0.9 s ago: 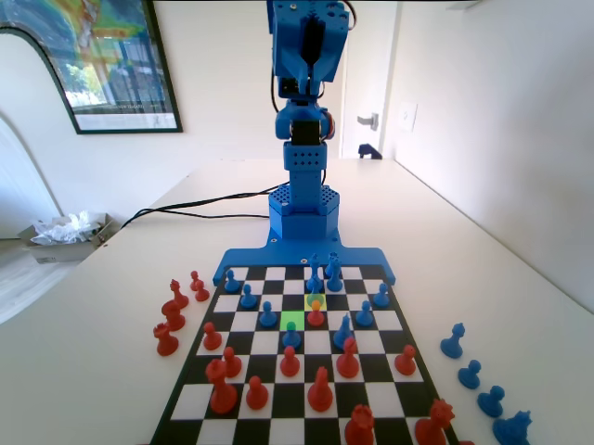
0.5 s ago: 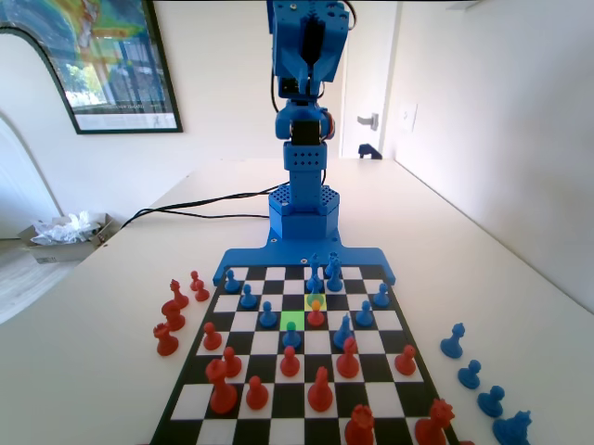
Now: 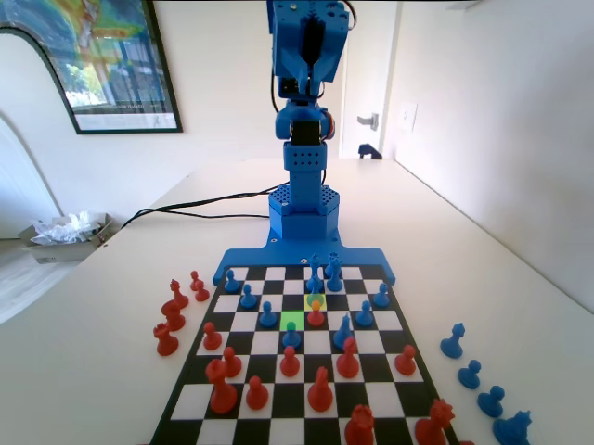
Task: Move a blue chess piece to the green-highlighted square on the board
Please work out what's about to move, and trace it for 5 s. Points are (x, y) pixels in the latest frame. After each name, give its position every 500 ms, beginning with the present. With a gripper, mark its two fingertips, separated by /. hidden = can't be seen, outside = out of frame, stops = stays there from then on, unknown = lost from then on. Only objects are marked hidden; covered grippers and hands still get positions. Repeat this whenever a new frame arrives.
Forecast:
gripper: (301, 116)/(307, 116) (301, 116)/(307, 116) (298, 116)/(306, 117) (300, 115)/(300, 115) (312, 94)/(312, 94) (322, 196)/(322, 196) (311, 251)/(313, 251) (303, 274)/(314, 276) (304, 292)/(319, 293) (308, 303)/(321, 304) (308, 307)/(319, 308)

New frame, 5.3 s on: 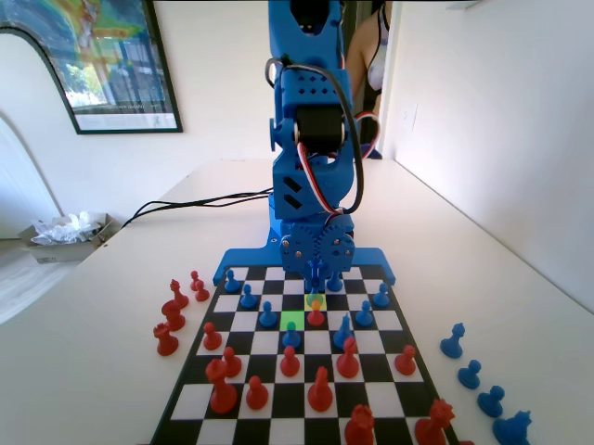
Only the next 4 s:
blue chess bishop: (315, 294) (308, 292) (288, 298) (292, 311) stops
gripper: (308, 308)/(312, 308) (300, 307)/(303, 307) (279, 316)/(282, 316) (286, 323)/(289, 324) (286, 327)/(293, 327) (284, 305)/(292, 306) (303, 171)/(303, 171) (311, 131)/(311, 131) (295, 117)/(311, 118)

